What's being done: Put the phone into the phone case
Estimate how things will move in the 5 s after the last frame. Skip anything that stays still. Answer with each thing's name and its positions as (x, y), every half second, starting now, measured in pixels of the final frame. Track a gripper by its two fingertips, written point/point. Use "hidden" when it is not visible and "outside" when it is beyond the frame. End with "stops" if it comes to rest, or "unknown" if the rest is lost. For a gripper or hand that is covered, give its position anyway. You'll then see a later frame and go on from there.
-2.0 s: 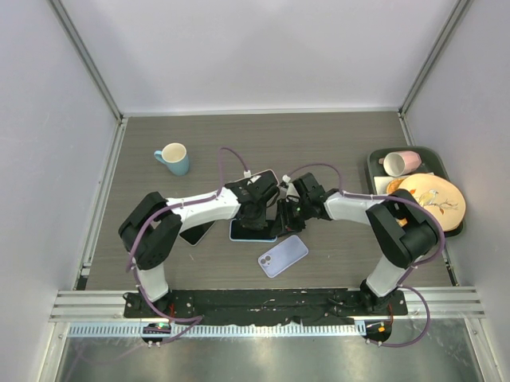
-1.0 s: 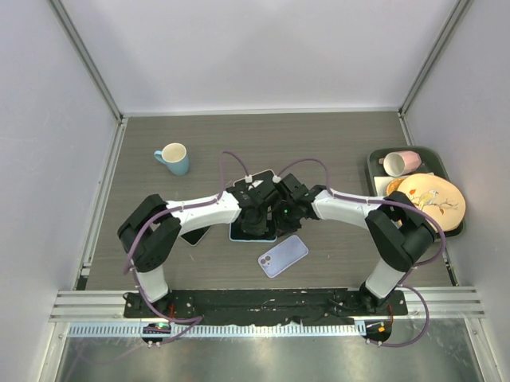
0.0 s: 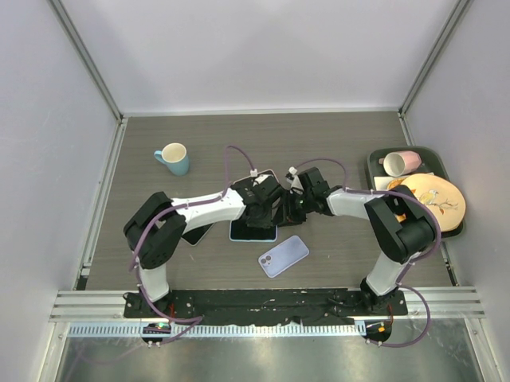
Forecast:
phone in light blue case: (253, 230) (253, 230) (253, 230) (253, 230) (253, 230) (258, 226) (275, 215) (284, 210) stops
lavender phone case: (283, 256) (283, 256) (283, 256) (283, 256) (283, 256) (283, 256) (283, 256) (283, 256) (283, 256) (280, 253) (270, 242)
robot's left gripper: (261, 225)/(265, 225) (265, 224)/(270, 224) (269, 223)/(272, 223) (243, 221)/(261, 221) (217, 232)/(235, 228) (231, 229)/(236, 228) (254, 217)/(259, 216) (259, 210)/(272, 209) (237, 231)/(252, 232) (225, 243)/(240, 243) (215, 240)/(233, 239)
robot's right gripper: (272, 224)/(278, 225) (273, 225)/(277, 226) (276, 226)/(277, 226) (275, 223)/(285, 223) (273, 226)/(285, 227) (274, 227)/(275, 228) (296, 210)/(297, 211) (300, 202)/(313, 206) (296, 226)/(309, 227) (302, 244)/(302, 244) (294, 238)/(294, 238)

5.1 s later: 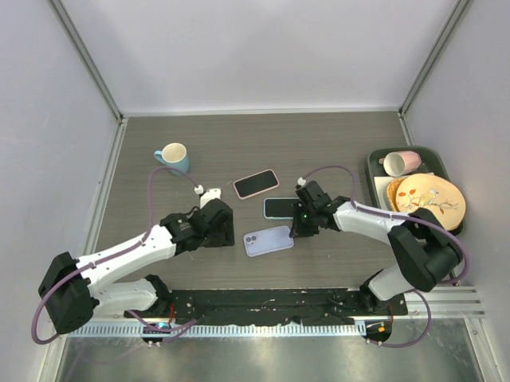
bare black phone: hidden (200, 225) (200, 225) (201, 224) (202, 221) (203, 220) (205, 217) (203, 220) (206, 200) (223, 190) (235, 192)
robot's left gripper: (214, 239)/(232, 237) (198, 230)/(215, 222) (179, 246)/(191, 231) (187, 242)/(194, 229) (186, 238)/(193, 226) (189, 236)/(195, 227) (192, 222)/(196, 217) (196, 223)/(196, 222) (196, 204)/(197, 204) (211, 194)/(212, 194) (222, 195)/(223, 195)
robot's right gripper: (292, 235)/(292, 235) (280, 228)/(295, 229) (261, 203)/(278, 202) (227, 210)/(236, 209) (213, 205)/(222, 204) (214, 206)/(220, 206) (219, 215)/(225, 215) (219, 219)/(228, 219) (240, 186)/(252, 186) (249, 190)/(256, 191) (248, 189)/(250, 190)

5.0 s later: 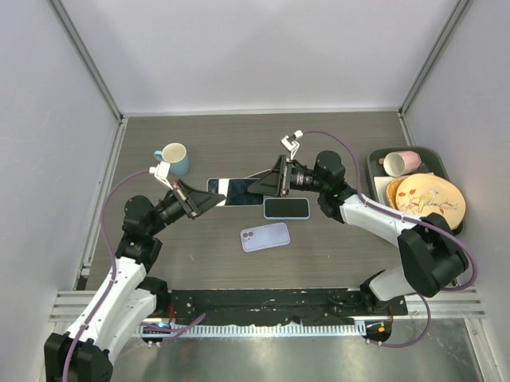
lavender phone case: (265, 237) (265, 237) (265, 237) (265, 237) (265, 237) (263, 240) (253, 235) stops
bare black phone: (235, 192) (234, 188) (239, 191) (284, 181) (293, 192) (292, 195) (291, 201) (287, 202) (263, 215) (255, 223) (254, 228)
robot's left gripper: (222, 195)/(223, 195) (221, 192)/(222, 192) (220, 193)/(226, 188) (230, 215)/(245, 210) (237, 236)/(245, 236) (240, 234)/(240, 234) (227, 231)/(232, 230) (216, 221)/(235, 217) (211, 215)/(232, 211) (214, 215)/(234, 212) (216, 216)/(238, 214)
robot's right gripper: (248, 190)/(250, 190) (251, 195)/(252, 195) (256, 195)/(256, 195) (297, 186)/(298, 186) (304, 197)/(305, 198) (304, 198)/(305, 199) (303, 206)/(304, 206) (300, 205)/(301, 206) (274, 217)/(275, 218) (268, 226)/(269, 226) (267, 233)/(268, 233)

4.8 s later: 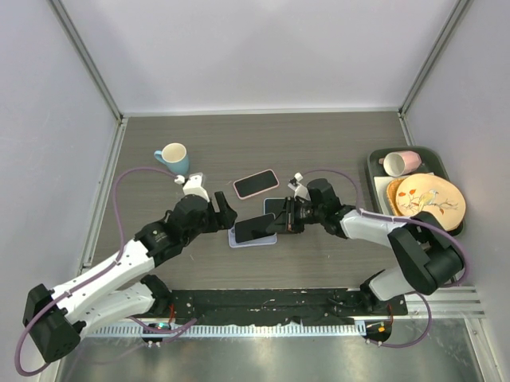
robot's left gripper: (215, 215)/(236, 213) (216, 219)/(238, 217) (219, 232)/(239, 230) (221, 228)/(235, 226) (222, 226)/(233, 224) (225, 226)/(239, 224) (238, 226)/(249, 226) (226, 228)/(239, 228) (227, 231)/(240, 230) (229, 229)/(242, 229) (234, 222)/(247, 223)

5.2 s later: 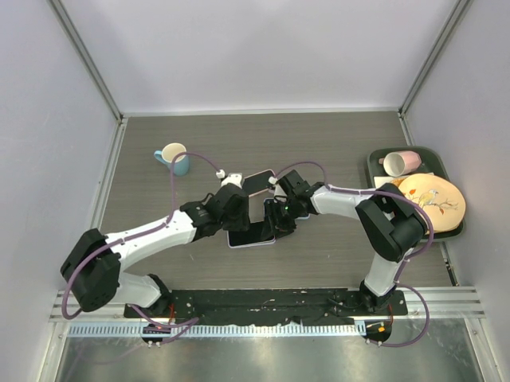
lavender phone case: (251, 234) (251, 234) (251, 234) (251, 233) (251, 233) (251, 233) (251, 233) (251, 233) (251, 233) (245, 236) (237, 240)
bare black phone: (251, 234) (251, 234) (251, 234) (251, 233) (251, 233) (251, 233) (251, 233) (251, 233) (251, 233) (245, 235) (237, 240)
robot's left gripper: (239, 221)/(249, 222) (247, 229)/(251, 230) (249, 229)/(251, 229) (247, 230)/(250, 230) (245, 230)/(248, 230) (243, 233)/(245, 233) (243, 233)/(245, 233) (241, 234)/(243, 234) (241, 232)/(243, 232) (238, 227)/(241, 227) (237, 228)/(240, 228)
robot's right gripper: (263, 239)/(271, 239) (261, 238)/(273, 237) (262, 236)/(274, 233) (269, 229)/(282, 224) (274, 220)/(287, 217) (271, 229)/(279, 228) (271, 231)/(275, 231) (271, 232)/(275, 231) (271, 234)/(274, 233) (261, 240)/(264, 239) (251, 242)/(265, 238)

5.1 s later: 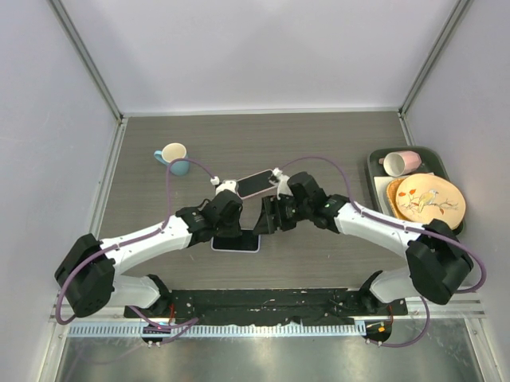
robot's left gripper: (237, 228)/(240, 228) (238, 231)/(240, 231) (242, 233)/(244, 233) (248, 235)/(249, 235) (251, 234)/(252, 234) (254, 233)/(255, 233) (254, 233)/(255, 233) (246, 226)/(249, 226) (209, 225)/(227, 221) (207, 236)/(222, 230) (217, 235)/(226, 231)
robot's right gripper: (255, 232)/(268, 229) (257, 235)/(267, 235) (253, 233)/(261, 233) (257, 231)/(261, 231) (257, 232)/(262, 232) (258, 232)/(263, 232) (259, 232)/(262, 231) (260, 231)/(267, 229) (266, 217)/(284, 215) (265, 226)/(281, 225) (256, 239)/(265, 239)

